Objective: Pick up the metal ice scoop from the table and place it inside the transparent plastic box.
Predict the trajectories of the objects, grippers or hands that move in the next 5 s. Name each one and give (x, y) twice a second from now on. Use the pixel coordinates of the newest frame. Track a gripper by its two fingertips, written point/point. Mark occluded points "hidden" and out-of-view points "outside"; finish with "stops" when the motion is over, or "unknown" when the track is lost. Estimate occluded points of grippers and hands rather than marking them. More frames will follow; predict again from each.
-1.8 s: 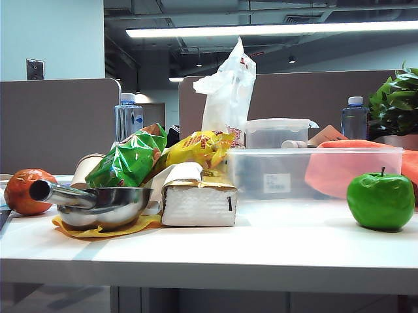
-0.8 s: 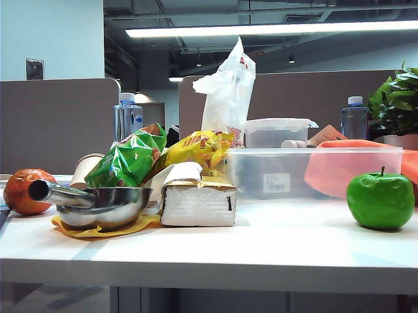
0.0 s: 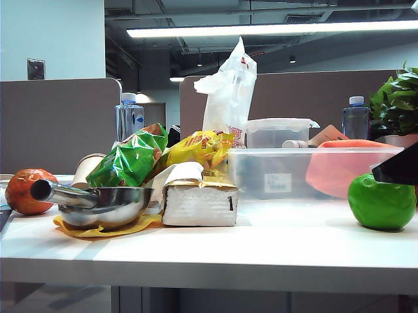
metal ice scoop: (95, 205) (95, 205) (95, 205) (98, 205) (120, 181) (164, 125) (211, 71) (297, 103) (315, 147) (316, 179) (313, 183)
white and gold tissue pack: (198, 198) (198, 198) (198, 198) (198, 198) (201, 198) (208, 198) (215, 198) stops
green chip bag: (127, 162) (127, 162) (127, 162) (127, 162) (126, 164) (123, 169) (120, 173) stops
robot's left gripper: outside (20, 159)/(77, 130) (25, 215)/(90, 193) (61, 212)/(87, 202) (69, 227)/(82, 222) (71, 167)/(81, 164) (169, 97)/(173, 100) (239, 116)/(241, 122) (253, 135)/(258, 152) (233, 118)/(236, 131) (221, 59)/(223, 60)
robot's right gripper: (365, 176)/(365, 176) (365, 176)/(365, 176) (365, 176)/(365, 176) (365, 176)/(365, 176) (365, 176)/(365, 176) (365, 176)/(365, 176) (397, 170)/(397, 170) outside outside outside outside

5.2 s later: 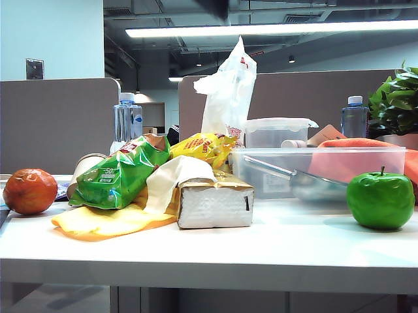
robot's left gripper: (220, 16)/(222, 16) outside outside outside outside (22, 0)/outside outside outside outside outside outside

